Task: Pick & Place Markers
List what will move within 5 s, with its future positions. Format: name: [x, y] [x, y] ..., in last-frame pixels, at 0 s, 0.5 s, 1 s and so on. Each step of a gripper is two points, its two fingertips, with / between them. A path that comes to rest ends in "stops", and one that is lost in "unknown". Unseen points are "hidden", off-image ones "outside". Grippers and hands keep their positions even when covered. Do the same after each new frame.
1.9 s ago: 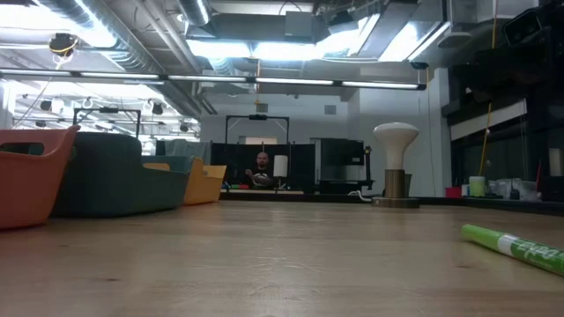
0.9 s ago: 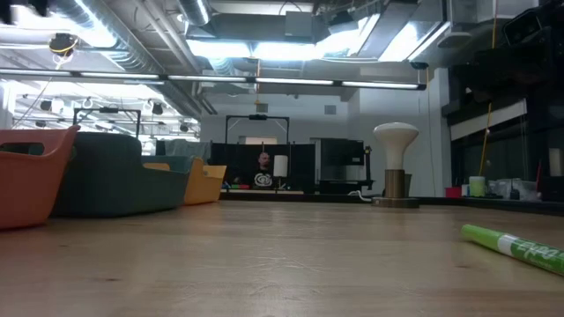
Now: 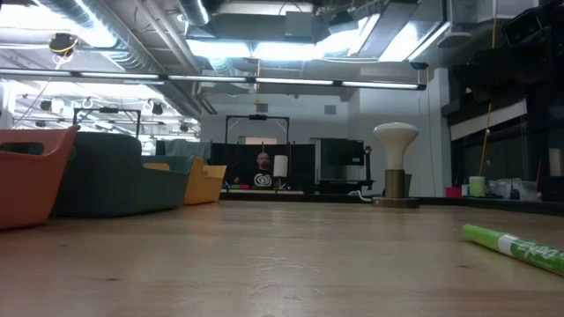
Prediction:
green Expo marker: [532, 252] [532, 252] [532, 252] [532, 252] [532, 252] [532, 252] [493, 258] [323, 277] [220, 288] hidden hidden
robot's left gripper: [316, 5]/outside [366, 78]/[388, 62] [419, 66]/[444, 46] [463, 39]/[494, 10] [494, 74]/[517, 59] [562, 150]/outside [520, 232]/[521, 232] [500, 183]/[500, 183] outside outside outside

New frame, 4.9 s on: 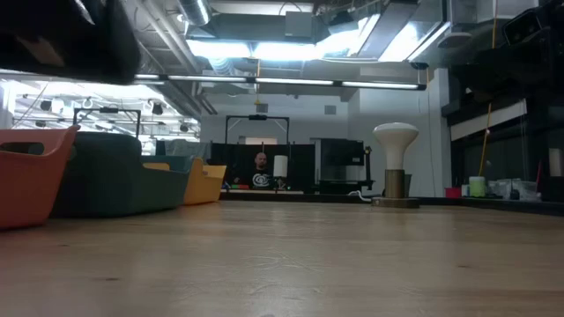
green Expo marker: hidden hidden hidden [18, 275] [53, 269] [119, 263] [210, 249] [293, 233] [369, 180] [411, 71] hidden
robot's left gripper: outside outside outside outside outside [76, 267]/[59, 279] [163, 259]/[162, 263] [239, 240]/[242, 247] [334, 186]/[336, 188] [385, 76]/[389, 75] outside

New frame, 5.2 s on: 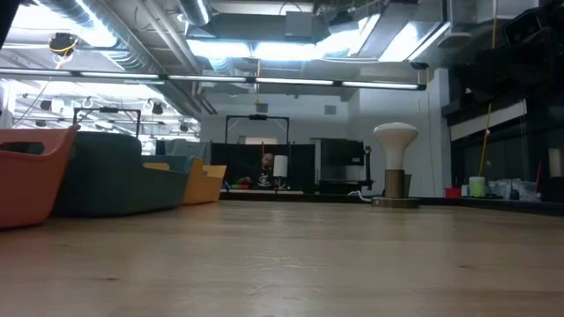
robot's left gripper: outside outside outside outside outside [68, 44]/[70, 40] outside outside outside outside outside

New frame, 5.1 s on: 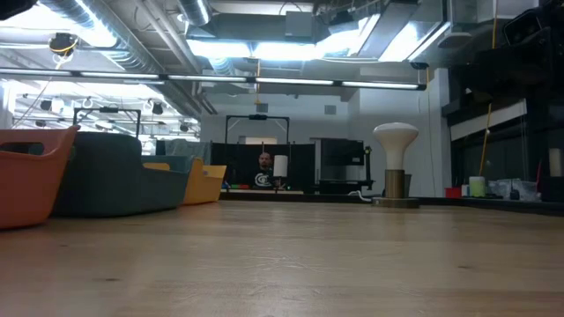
robot's left gripper: outside outside outside outside outside [130, 4]/outside [153, 76]/[146, 68] [159, 92]/[158, 88] [159, 104]/[159, 99] stops

